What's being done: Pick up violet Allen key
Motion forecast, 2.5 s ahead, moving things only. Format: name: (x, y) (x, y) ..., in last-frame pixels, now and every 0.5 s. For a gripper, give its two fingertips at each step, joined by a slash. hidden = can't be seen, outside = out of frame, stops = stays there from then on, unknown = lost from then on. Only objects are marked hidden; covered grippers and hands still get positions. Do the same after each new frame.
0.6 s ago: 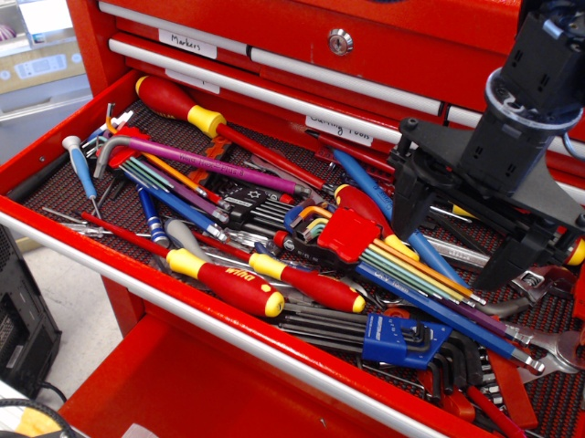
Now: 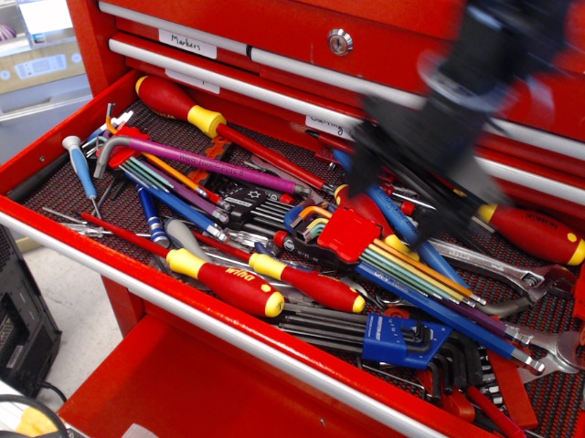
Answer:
black robot gripper: (351, 197)/(416, 245) (271, 135)/(293, 186) (229, 124)/(235, 165) (216, 152)/(218, 185) (216, 165)/(217, 189) (216, 175)/(216, 192)

